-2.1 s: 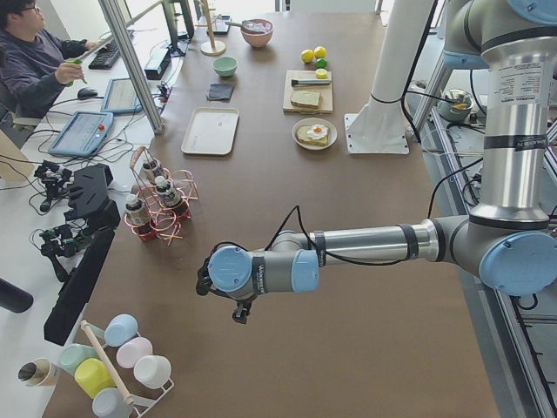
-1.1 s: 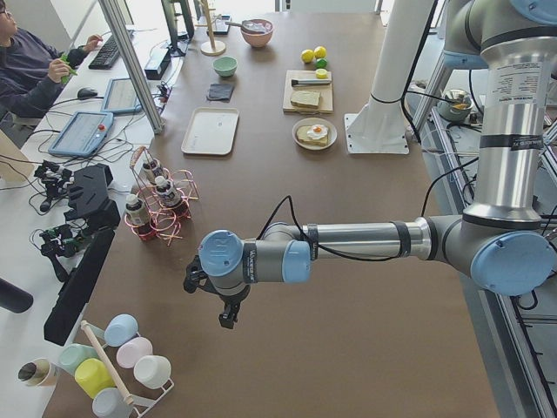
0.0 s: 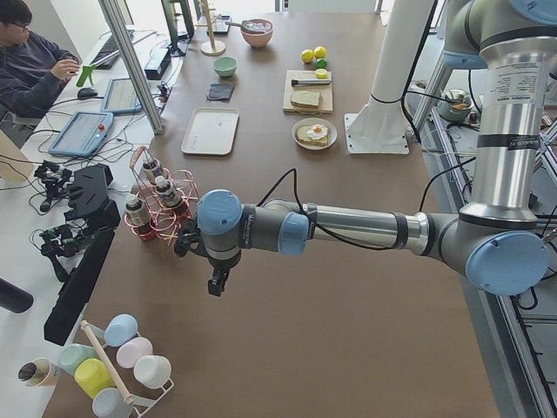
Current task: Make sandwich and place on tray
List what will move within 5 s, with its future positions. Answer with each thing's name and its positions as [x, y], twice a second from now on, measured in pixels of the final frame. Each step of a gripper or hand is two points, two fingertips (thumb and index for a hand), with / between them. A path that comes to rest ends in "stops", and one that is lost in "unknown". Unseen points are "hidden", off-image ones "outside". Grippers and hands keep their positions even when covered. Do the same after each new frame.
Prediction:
hand on the left: [74, 62]/[80, 67] [68, 68]/[73, 74] [61, 75]/[67, 82] [57, 80]/[62, 87] stops
hand on the right: [70, 62]/[75, 66] [63, 68]/[68, 74] [57, 75]/[61, 82] [52, 80]/[56, 88] stops
robot's left gripper: [221, 289]/[233, 259] [211, 259]/[227, 232] [204, 213]/[219, 190] [215, 163]/[226, 143] [243, 145]/[250, 126] [259, 138]/[264, 119] stops
robot's right gripper: [287, 13]/[287, 6] [285, 11]/[285, 4] [281, 9]/[279, 3] [276, 17]/[275, 11] [274, 40]/[277, 35] [289, 65]/[293, 60] [307, 83]/[311, 79] [314, 92]/[317, 87] [313, 96]/[316, 92] stops

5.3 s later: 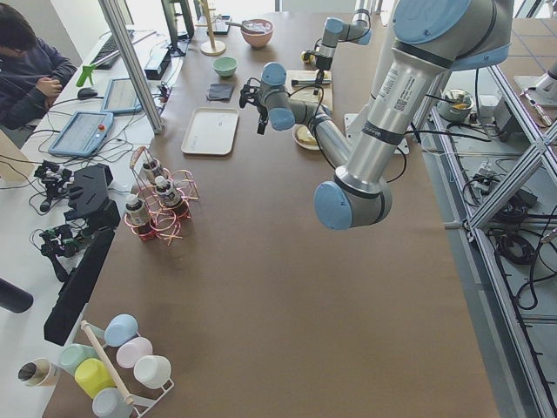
plain bread slice: [305, 99] [303, 96] [301, 93] [306, 102] [312, 114] [315, 123] [313, 128] stops
hand on the left: [57, 80]/[62, 87] [57, 80]/[62, 87] [57, 80]/[62, 87] [57, 80]/[62, 87] [57, 80]/[62, 87] [57, 80]/[62, 87] [57, 80]/[62, 87] [55, 80]/[61, 87] [51, 81]/[57, 88] [47, 81]/[52, 87] [45, 79]/[50, 86]
hand on the right: [52, 80]/[56, 88] [52, 80]/[56, 88] [52, 80]/[56, 88] [52, 80]/[56, 88] [52, 80]/[56, 88] [52, 80]/[56, 88] [52, 80]/[56, 88] [51, 83]/[54, 91] [48, 91]/[46, 103] [43, 95]/[39, 109] [41, 94]/[37, 108]
robot's left gripper: [260, 134]/[265, 116] [260, 133]/[265, 115] [260, 133]/[266, 115] [260, 135]/[266, 117] [261, 136]/[266, 117] [261, 134]/[266, 116] [261, 134]/[266, 115] [261, 133]/[266, 115] [261, 133]/[266, 115] [263, 135]/[269, 117] [270, 139]/[275, 121]
robot's right gripper: [315, 99]/[316, 97] [312, 95]/[312, 95] [308, 88]/[308, 88] [314, 101]/[314, 101] [326, 115]/[325, 115] [327, 120]/[326, 120] [325, 124]/[325, 124] [323, 125]/[323, 124] [316, 120]/[315, 117] [294, 100]/[296, 94] [273, 69]/[274, 61]

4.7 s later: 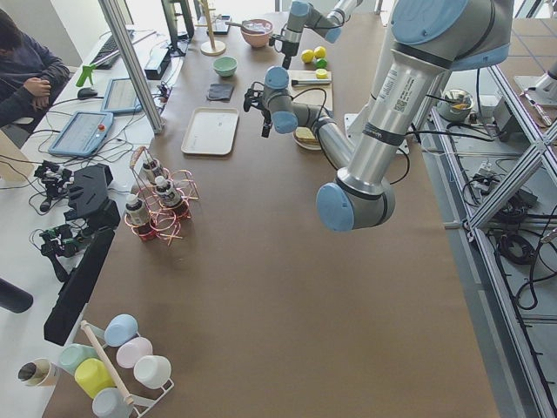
plain bread slice: [312, 132] [312, 132] [312, 132] hidden hidden hidden [313, 132] [304, 127] [294, 121] [284, 115] [260, 114]
white plate with bread and fried egg: [314, 134] [314, 134] [314, 134] [314, 134] [314, 134] [314, 134] [314, 134] [305, 129] [295, 123] [285, 118] [261, 117]
robot's left gripper: [265, 137]/[270, 119] [276, 141]/[280, 123] [289, 148]/[292, 131] [298, 158]/[300, 143] [305, 156]/[306, 144] [311, 154]/[312, 146] [313, 153]/[314, 147] [314, 148]/[314, 147] [307, 142]/[307, 142] [286, 134]/[286, 134] [251, 131]/[251, 130]
robot's right gripper: [283, 86]/[285, 80] [270, 53]/[270, 44] [273, 24]/[272, 16] [280, 13]/[279, 5] stops

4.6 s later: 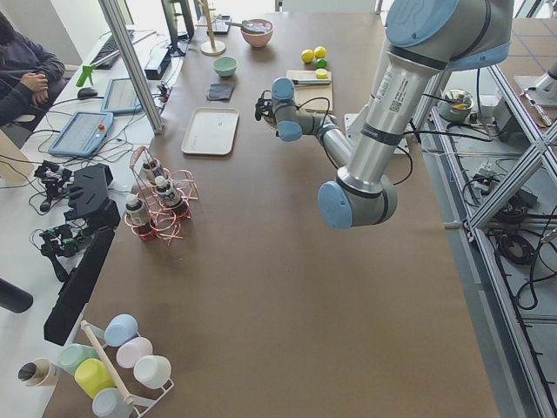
plain bread slice: [283, 114] [256, 114] [229, 115] [214, 118] [209, 125] stops
white plate with bread and fried egg: [284, 117] [257, 117] [230, 117] [215, 120] [210, 127] stops
robot's left gripper: [281, 134]/[281, 133] [246, 130]/[246, 130] [221, 130]/[221, 130] [206, 133]/[207, 133] [203, 137]/[203, 137] [207, 136]/[211, 127] [212, 131]/[218, 115] [205, 149]/[213, 130] [184, 181]/[197, 160] [164, 227]/[184, 204] [195, 298]/[215, 271]
robot's right gripper: [281, 11]/[280, 4] [282, 12]/[281, 4] [282, 12]/[281, 4] [282, 12]/[281, 4] [283, 12]/[282, 4] [284, 13]/[284, 5] [288, 13]/[287, 5] stops

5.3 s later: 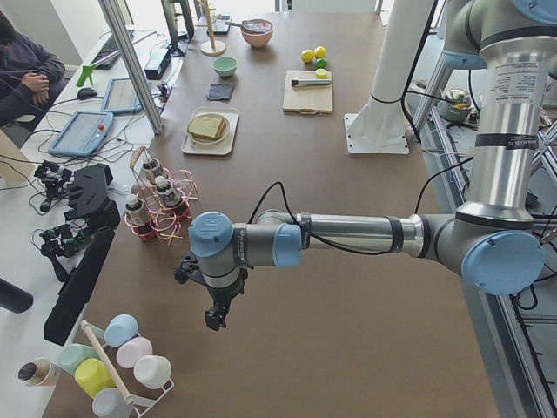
hand on the right: [39, 91]/[35, 105] [39, 91]/[35, 105] [39, 91]/[35, 105] [39, 91]/[35, 105] [39, 91]/[35, 105] [39, 91]/[35, 105] [39, 91]/[35, 105] [39, 91]/[35, 105] [39, 90]/[35, 104] [39, 89]/[35, 103] [48, 81]/[46, 92]
robot's left gripper: [222, 325]/[239, 294] [248, 339]/[262, 307] [255, 341]/[269, 309] [256, 342]/[269, 310] [257, 343]/[270, 311] [257, 344]/[270, 311] [256, 343]/[269, 311] stops

